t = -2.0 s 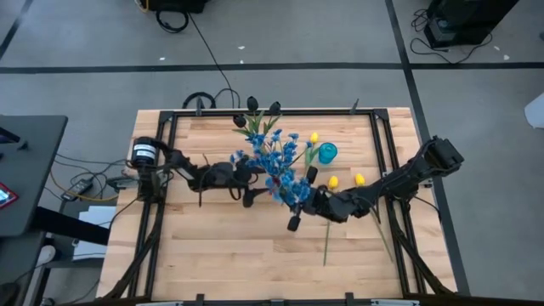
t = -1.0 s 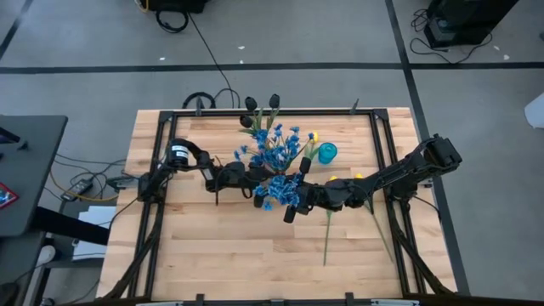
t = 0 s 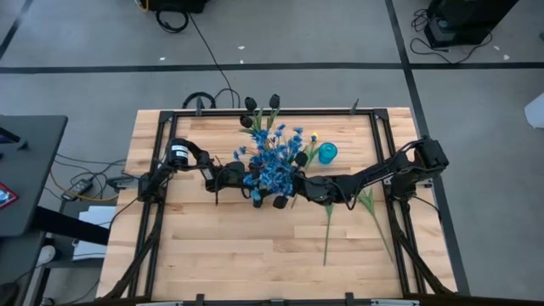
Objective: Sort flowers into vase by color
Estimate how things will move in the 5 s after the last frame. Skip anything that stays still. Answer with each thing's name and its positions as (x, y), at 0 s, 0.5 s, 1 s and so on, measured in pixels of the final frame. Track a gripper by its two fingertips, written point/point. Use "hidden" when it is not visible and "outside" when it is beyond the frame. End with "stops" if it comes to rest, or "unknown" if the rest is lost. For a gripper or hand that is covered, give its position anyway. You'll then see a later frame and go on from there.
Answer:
blue flower bunch: (272, 177) (275, 165) (272, 163) (269, 165) (270, 169) (271, 174) (273, 174) (272, 175) (272, 175) (271, 174) (264, 171)
robot's left gripper: (280, 178)/(280, 190) (280, 178)/(280, 190) (280, 178)/(280, 190) (280, 179)/(280, 191) (280, 179)/(280, 191) (276, 177)/(277, 191) (268, 174)/(270, 189) (263, 175)/(264, 190) (254, 175)/(255, 190) (238, 169)/(241, 182) (240, 197)/(235, 212)
robot's right gripper: (267, 172)/(269, 167) (267, 164)/(270, 159) (269, 170)/(272, 165) (271, 176)/(273, 170) (273, 183)/(276, 173) (276, 189)/(279, 177) (281, 192)/(285, 179) (288, 193)/(292, 180) (297, 198)/(302, 186) (296, 190)/(301, 180) (286, 193)/(291, 183)

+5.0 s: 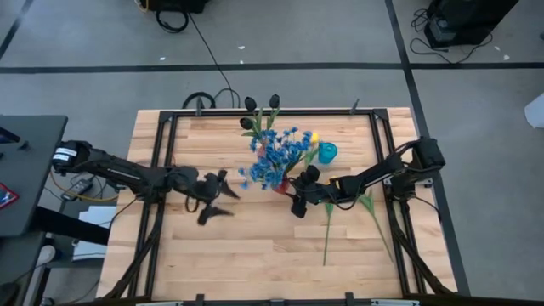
blue flower bunch: (264, 171) (246, 175) (237, 177) stops
blue flower bunch: (279, 155) (260, 155) (250, 155) stops
red vase: (280, 183) (262, 184) (253, 184) stops
yellow tulip: (307, 167) (307, 167) (307, 167) (307, 167) (307, 167) (308, 157) (309, 147) (310, 137) (319, 130) (308, 125) (316, 114)
robot's left gripper: (240, 197)/(235, 212) (229, 224)/(219, 237) (228, 225)/(220, 240) (229, 233)/(222, 248) (228, 235)/(223, 251) (229, 233)/(225, 249) (229, 234)/(225, 249) (229, 233)/(225, 249) (230, 229)/(227, 245) stops
robot's right gripper: (286, 193)/(291, 183) (267, 193)/(271, 182) (262, 189)/(266, 177) (299, 188)/(307, 180) (299, 179)/(308, 175) (302, 176)/(309, 173) (308, 174)/(309, 174) (315, 152)/(316, 152) (335, 140)/(336, 139) (308, 138)/(309, 137) (308, 119)/(309, 118)

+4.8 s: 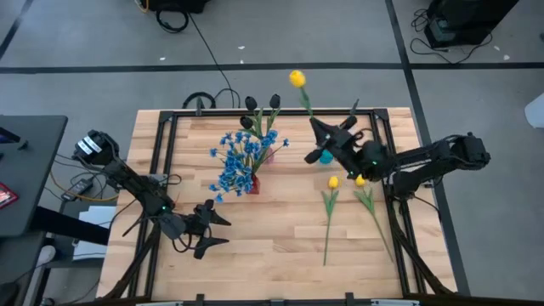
yellow tulip: (310, 113) (324, 114) (326, 115) (318, 121) (314, 128) (317, 132) stops
robot's left gripper: (231, 225)/(229, 241) (231, 225)/(229, 240) (235, 213)/(235, 229) (236, 219)/(234, 234) (236, 219)/(235, 234) (236, 220)/(234, 235) (236, 220)/(234, 235) (236, 221)/(234, 236) (235, 223)/(233, 238) (235, 225)/(232, 240) (235, 227)/(231, 242)
robot's right gripper: (311, 119)/(312, 118) (322, 118)/(323, 117) (328, 124)/(329, 123) (319, 124)/(320, 124) (315, 133)/(316, 132) (320, 140)/(321, 139) (320, 143)/(321, 142) (321, 148)/(324, 145) (322, 152)/(329, 145) (318, 171)/(326, 163) (316, 187)/(325, 179)

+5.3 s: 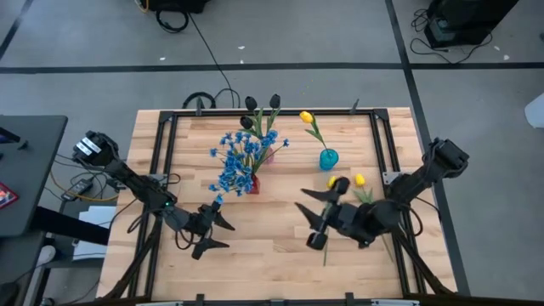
yellow tulip: (372, 213) (372, 213) (372, 213) (372, 213) (372, 213) (372, 213) (372, 213) (370, 214) (363, 202) (350, 173) (339, 147)
robot's right gripper: (297, 202)/(303, 190) (275, 189)/(279, 179) (343, 209)/(350, 203) (371, 221)/(376, 217) (374, 219)/(377, 216) (372, 219)/(375, 217) (370, 220)/(375, 216) (369, 219)/(373, 217) (365, 210)/(365, 210) (341, 173)/(341, 173) (337, 142)/(337, 142)

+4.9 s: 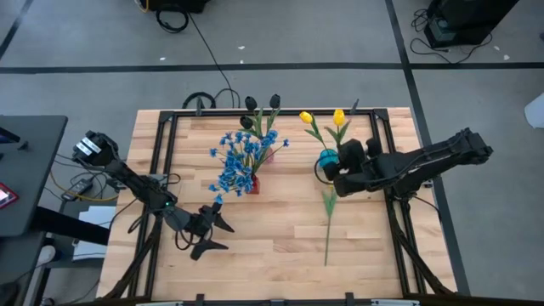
yellow tulip: (318, 136) (318, 136) (318, 136) (319, 147) (320, 154) (320, 154) (326, 159) (324, 156) stops
yellow tulip: (339, 149) (337, 140) (331, 137) (328, 135) (328, 133) (329, 133) (331, 139) (326, 142) (332, 142) (336, 139) (335, 139)
robot's right gripper: (338, 147)/(338, 147) (336, 129)/(336, 129) (331, 132)/(331, 132) (326, 135)/(326, 135) (329, 129)/(329, 129) (328, 134)/(328, 134) (331, 142)/(331, 142) (329, 151)/(331, 150) (331, 149)/(338, 144) (347, 176)/(354, 173) (331, 211)/(337, 209)

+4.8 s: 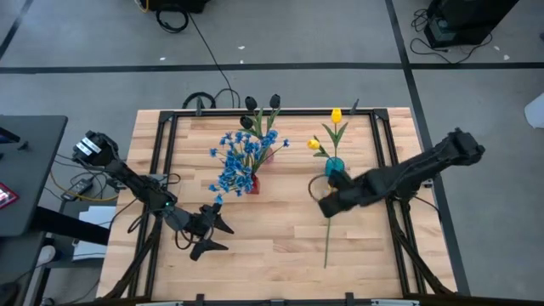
yellow tulip: (329, 218) (329, 218) (329, 218) (332, 218) (333, 196) (334, 175) (337, 156) (338, 146) (338, 142) stops
robot's right gripper: (330, 201)/(336, 198) (330, 218)/(336, 216) (327, 217)/(332, 215) (330, 215)/(331, 215) (325, 215)/(326, 215) (328, 177)/(329, 176) (335, 147)/(336, 146) (336, 142)/(338, 141) (337, 138)/(339, 138) (338, 132)/(339, 131) (339, 138)/(341, 138)

